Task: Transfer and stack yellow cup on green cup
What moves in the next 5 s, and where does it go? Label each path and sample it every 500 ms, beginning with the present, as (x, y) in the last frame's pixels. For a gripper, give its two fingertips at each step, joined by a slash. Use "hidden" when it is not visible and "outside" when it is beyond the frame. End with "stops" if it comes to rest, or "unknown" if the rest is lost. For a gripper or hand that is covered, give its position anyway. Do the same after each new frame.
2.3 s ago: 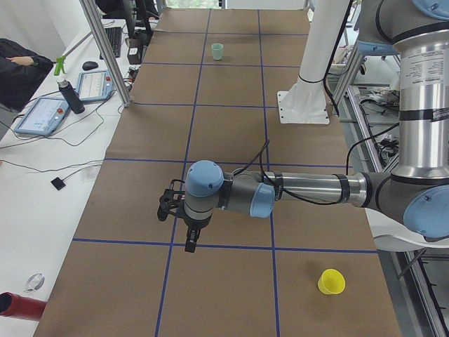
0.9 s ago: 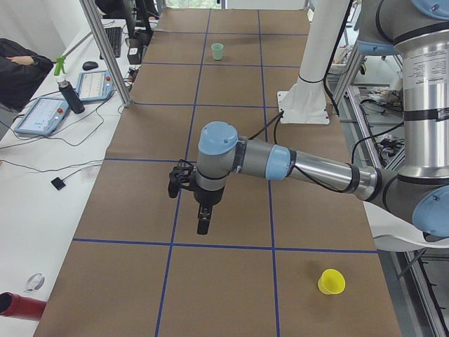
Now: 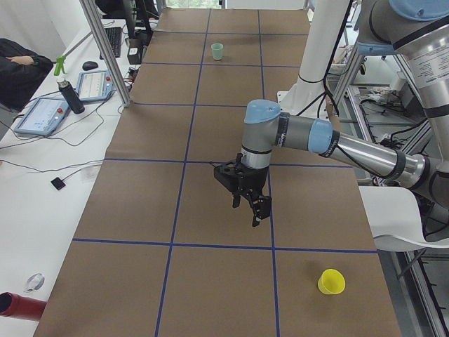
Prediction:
robot's left gripper: (254, 226)/(237, 208) (270, 226)/(246, 215) (287, 227)/(261, 225) (301, 233)/(275, 238) (307, 246)/(283, 254) (305, 249)/(284, 259) (313, 254)/(292, 266) (321, 261)/(302, 276) (325, 264)/(306, 280) (329, 265)/(311, 281) (332, 270)/(315, 287)

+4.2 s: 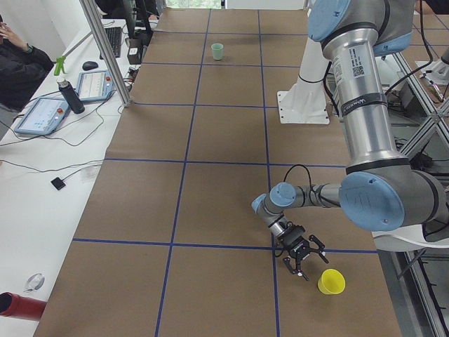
yellow cup: (331, 282) (331, 283) (332, 284) (332, 284) (332, 284) (332, 286) (341, 297) (352, 311) (357, 322) (319, 317) (278, 306)
robot's left gripper: (327, 264)/(309, 280) (331, 268)/(313, 284) (333, 271)/(315, 288) (334, 270)/(317, 288) (338, 273)/(322, 292) (341, 279)/(325, 298) (342, 286)/(330, 301) (358, 300)/(346, 316) (373, 321)/outside (347, 320)/(329, 332) (290, 312)/(270, 318)

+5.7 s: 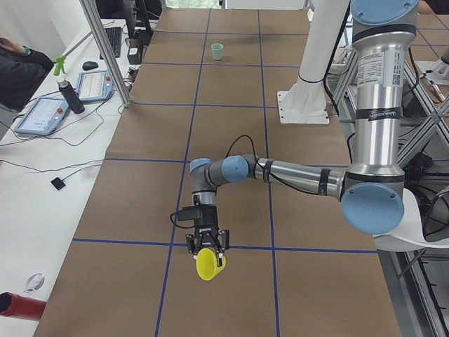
yellow cup: (210, 264) (176, 218) (143, 172) (146, 138) (157, 107) (172, 90) (189, 81) (203, 87) (212, 86) (218, 83) (224, 79)
robot's left gripper: (217, 265)/(200, 266) (161, 219)/(148, 213) (139, 178)/(133, 168) (134, 140)/(134, 130) (148, 109)/(153, 99) (169, 89)/(178, 81) (183, 82)/(193, 75) (198, 87)/(207, 80) (207, 87)/(217, 80) (214, 85)/(223, 79) (219, 80)/(229, 73)
robot's right gripper: (221, 7)/(222, 4) (219, 6)/(219, 4) (218, 6)/(218, 3) (216, 5)/(216, 3) (211, 5)/(212, 2) (206, 10)/(207, 7) (199, 29)/(201, 27) (204, 47)/(205, 45) (211, 50)/(211, 49) (217, 57)/(216, 57) (215, 59)/(215, 59)

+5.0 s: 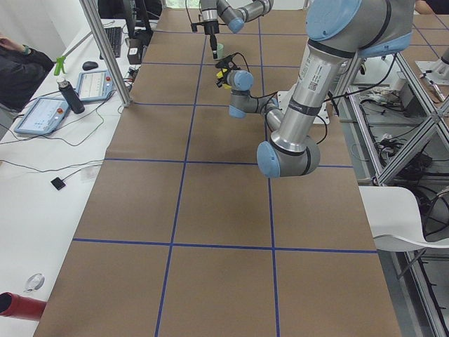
robot's right gripper: (215, 59)/(215, 59) (216, 63)/(216, 62) (218, 69)/(218, 67) (220, 71)/(219, 69) (222, 72)/(221, 71) (223, 73)/(222, 72) stops

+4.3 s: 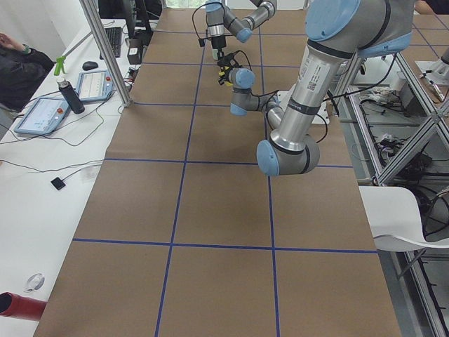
yellow cup: (227, 77) (227, 77) (226, 77) (223, 75) (212, 66) (200, 57) (195, 48) (200, 41) (207, 38) (213, 37) (216, 39)
robot's left gripper: (221, 77)/(231, 70) (219, 74)/(231, 66) (217, 74)/(231, 65) (217, 74)/(230, 65) (215, 75)/(228, 66) (199, 95)/(212, 86) (178, 111)/(190, 101) (164, 123)/(176, 111) (162, 139)/(174, 126) (161, 145)/(172, 132) (161, 146)/(172, 133)
robot's right gripper: (223, 74)/(223, 74) (223, 74)/(223, 74) (223, 74)/(223, 74) (220, 71)/(220, 71) (210, 65)/(210, 65) (198, 53)/(198, 53) (193, 43)/(193, 42) (199, 36)/(199, 36) (207, 32)/(207, 32) (212, 33)/(212, 33) (215, 35)/(214, 35)

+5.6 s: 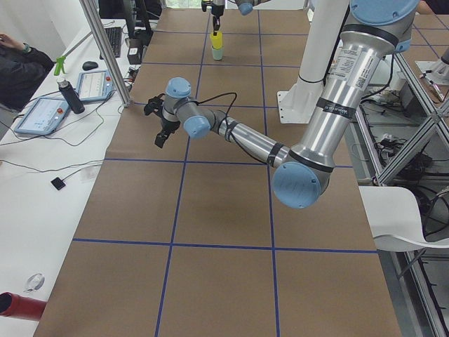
robot's left gripper: (161, 147)/(172, 133) (161, 147)/(172, 134) (161, 147)/(172, 134) (161, 147)/(172, 134) (161, 147)/(172, 134) (160, 147)/(171, 134) (153, 155)/(165, 141) (143, 183)/(159, 168) (162, 225)/(175, 204) (176, 239)/(187, 216) (178, 242)/(189, 219)
robot's right gripper: (215, 36)/(215, 36) (214, 34)/(214, 34) (213, 34)/(213, 34) (214, 36)/(214, 35) (215, 37)/(215, 37) (216, 39)/(214, 35) (214, 36)/(212, 29) (212, 32)/(210, 25) (210, 26)/(209, 20) (212, 15)/(212, 10) (215, 9)/(216, 5)

